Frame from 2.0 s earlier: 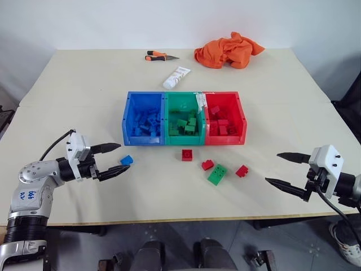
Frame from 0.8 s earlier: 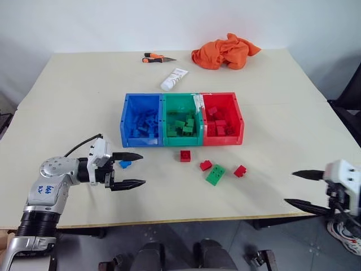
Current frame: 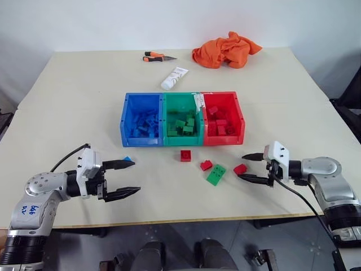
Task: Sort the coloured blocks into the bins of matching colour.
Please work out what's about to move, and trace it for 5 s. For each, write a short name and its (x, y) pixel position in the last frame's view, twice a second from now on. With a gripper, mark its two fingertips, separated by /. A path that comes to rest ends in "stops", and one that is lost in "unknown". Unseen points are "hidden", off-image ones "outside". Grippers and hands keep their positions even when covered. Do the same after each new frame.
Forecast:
small red block: (240, 169) (223, 160) (223, 160) (223, 160) (223, 160) (225, 159) (226, 144) (219, 116) stops
left gripper: (135, 163)/(141, 188) (136, 157)/(142, 181) (136, 154)/(142, 177) (131, 155)/(138, 178) (131, 154)/(139, 178) (132, 155)/(140, 178) (134, 151)/(142, 174) (138, 147)/(146, 169) (134, 154)/(140, 176) (131, 155)/(136, 178) (130, 159)/(137, 183)
right gripper: (241, 157)/(237, 176) (236, 153)/(236, 154) (244, 145)/(238, 155) (249, 151)/(239, 171) (230, 150)/(221, 168) (220, 150)/(214, 163) (225, 134)/(217, 146) (228, 95)/(213, 115) (252, 150)/(245, 176) (247, 163)/(242, 189) (214, 166)/(210, 191)

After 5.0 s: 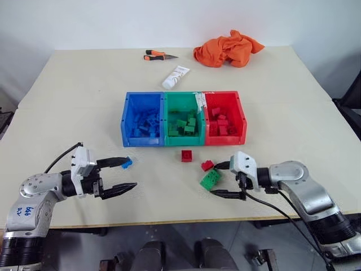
large green block: (210, 178) (209, 178) (208, 162) (196, 121) (175, 126) (178, 125) stops
small red block: (206, 165) (204, 164) (202, 164) (202, 164) (202, 164) (202, 164) (202, 164) (202, 164) (202, 164) (211, 150) (224, 127)
left gripper: (130, 159)/(137, 183) (129, 160)/(137, 184) (130, 159)/(138, 182) (130, 154)/(139, 177) (131, 152)/(139, 175) (115, 144)/(127, 166) (112, 161)/(117, 185) (117, 159)/(122, 183) (121, 157)/(127, 182) (126, 154)/(131, 179) (130, 150)/(135, 175)
right gripper: (214, 166)/(210, 191) (208, 166)/(207, 189) (205, 150)/(202, 172) (199, 103)/(190, 127) (186, 92)/(176, 118) (247, 158)/(241, 182) (273, 165)/(264, 187) (239, 162)/(233, 179) (206, 159)/(202, 170) (209, 142)/(203, 157) (225, 113)/(214, 136)

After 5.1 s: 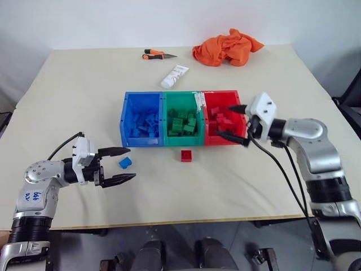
small red block: (227, 122) (227, 122) (227, 122) (227, 122) (227, 122) (227, 122) (222, 121) (219, 120) (220, 120) stops
square red block: (186, 156) (186, 156) (186, 156) (186, 156) (186, 156) (187, 155) (214, 134) (227, 126) (228, 126) stops
left gripper: (131, 150)/(136, 174) (129, 150)/(135, 175) (128, 151)/(133, 175) (127, 154)/(132, 177) (127, 155)/(133, 179) (127, 156)/(134, 180) (132, 151)/(138, 175) (132, 149)/(140, 171) (127, 151)/(138, 169) (123, 153)/(137, 167) (128, 151)/(139, 162)
right gripper: (228, 108)/(217, 132) (254, 154)/(247, 180) (236, 157)/(230, 182) (203, 153)/(196, 174) (196, 151)/(190, 168) (189, 149)/(184, 162) (218, 116)/(208, 133) (234, 105)/(222, 127) (236, 117)/(227, 141) (239, 128)/(232, 155) (243, 131)/(234, 158)

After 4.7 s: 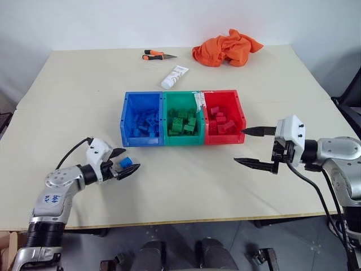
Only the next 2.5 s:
small blue block: (125, 163) (124, 160) (127, 146) (141, 123) (145, 123) (147, 123)
left gripper: (126, 150)/(140, 164) (129, 151)/(138, 161) (136, 140)/(141, 147) (145, 107)/(155, 119) (134, 107)/(146, 126) (119, 116)/(131, 136)
right gripper: (241, 131)/(234, 159) (244, 130)/(235, 157) (246, 129)/(236, 156) (246, 129)/(236, 156) (249, 130)/(239, 156) (255, 132)/(245, 157)

